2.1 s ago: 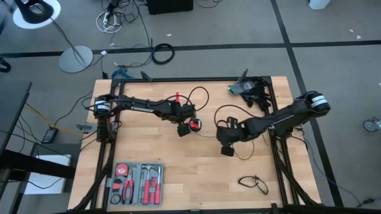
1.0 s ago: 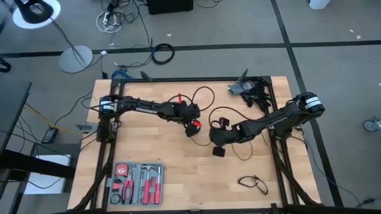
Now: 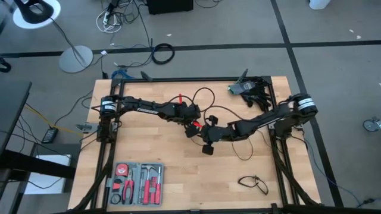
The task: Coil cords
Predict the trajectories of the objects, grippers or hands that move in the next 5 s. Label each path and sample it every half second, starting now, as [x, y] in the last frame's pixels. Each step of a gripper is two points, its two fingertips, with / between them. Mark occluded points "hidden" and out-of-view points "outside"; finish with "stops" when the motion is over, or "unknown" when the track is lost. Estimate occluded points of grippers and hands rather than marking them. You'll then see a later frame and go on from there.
black round spool: [194, 127] [192, 127] [190, 127] [189, 127] [197, 123] [204, 121] [203, 121] [202, 121] [199, 119] [197, 116] [195, 113]
robot's left gripper: [190, 115]/[194, 125] [188, 117]/[192, 127] [186, 114]/[190, 125] [185, 115]/[188, 125] [184, 115]/[187, 125] [185, 115]/[188, 125] [190, 113]/[194, 123] [188, 101]/[193, 111] [194, 108]/[198, 117] [189, 98]/[195, 107] [193, 105]/[197, 113]
robot's right gripper: [198, 135]/[198, 133] [195, 142]/[195, 139] [188, 144]/[190, 138] [206, 144]/[206, 144] [246, 146]/[246, 146] [226, 147]/[226, 146] [223, 144]/[224, 142] [223, 144]/[224, 142] [223, 144]/[224, 142] [223, 144]/[223, 142] [219, 141]/[220, 139]

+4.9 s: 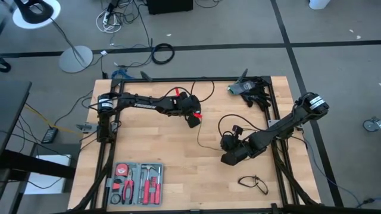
black round spool: [195, 114] [195, 112] [195, 111] [195, 111] [195, 111] [195, 110] [192, 115] [188, 123] [188, 127] stops
robot's left gripper: [193, 104]/[197, 112] [192, 102]/[196, 110] [192, 97]/[196, 105] [197, 97]/[201, 105] [197, 97]/[201, 107] [193, 97]/[198, 106] [188, 102]/[193, 111] [184, 113]/[189, 122] [185, 118]/[190, 127] stops
robot's right gripper: [221, 143]/[222, 141] [213, 134]/[214, 132] [209, 131]/[210, 129] [210, 132]/[210, 130] [210, 132]/[210, 130] [210, 132]/[210, 130] [210, 132]/[210, 130] [209, 134]/[210, 132] [197, 141]/[198, 139] [195, 134]/[196, 132] [196, 132]/[197, 130]

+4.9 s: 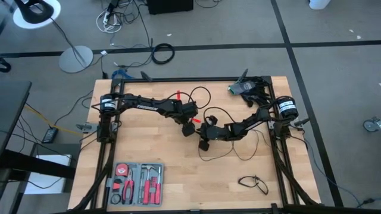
thin dark cord: [237, 146] [237, 146] [237, 146] [238, 147] [238, 147] [238, 147] [239, 148] [245, 150] stops
robot's right gripper: [196, 132]/[197, 130] [197, 133]/[199, 128] [206, 139]/[206, 139] [232, 142]/[232, 142] [204, 136]/[206, 132] [198, 140]/[200, 134] [211, 145]/[211, 144] [240, 157]/[240, 157] [254, 155]/[254, 155] [219, 142]/[221, 137] [191, 140]/[193, 134]

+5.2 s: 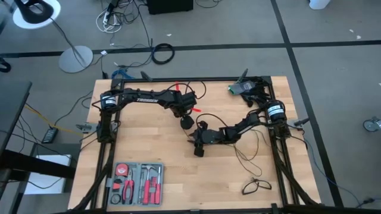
robot's right gripper: [189, 141]/[190, 136] [210, 148]/[210, 148] [253, 151]/[253, 151] [215, 138]/[215, 137] [190, 129]/[192, 124] [196, 135]/[196, 134] [255, 155]/[255, 155] [225, 143]/[227, 138] [195, 132]/[196, 125] [196, 132]/[196, 131] [235, 153]/[235, 153]

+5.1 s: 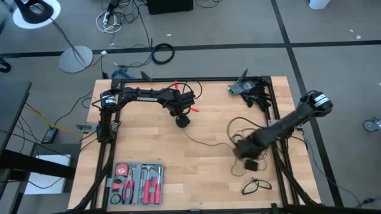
robot's left gripper: [176, 112]/[182, 120] [176, 112]/[182, 120] [176, 112]/[182, 120] [176, 112]/[182, 120] [175, 112]/[181, 120] [177, 114]/[183, 122] [181, 114]/[186, 122] [182, 103]/[186, 113] [168, 107]/[171, 117] [167, 115]/[167, 125] [159, 120]/[159, 130]
robot's right gripper: [249, 156]/[249, 156] [231, 141]/[231, 139] [195, 138]/[196, 132] [190, 141]/[190, 138] [227, 154]/[227, 154] [242, 145]/[243, 144] [216, 145]/[217, 141] [215, 145]/[216, 142] [218, 144]/[219, 141] [223, 141]/[223, 138] [231, 127]/[231, 124]

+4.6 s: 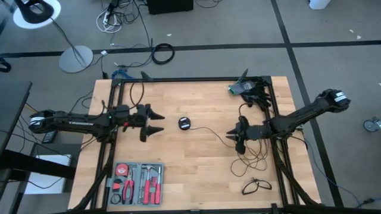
robot's left gripper: [165, 117]/[165, 128] [158, 120]/[158, 131] [153, 121]/[153, 132] [151, 120]/[150, 132] stops
robot's right gripper: [226, 137]/[226, 134] [232, 128]/[233, 124] [240, 125]/[240, 121] [237, 126]/[237, 122] [234, 124]/[234, 121] [232, 128]/[232, 125] stops

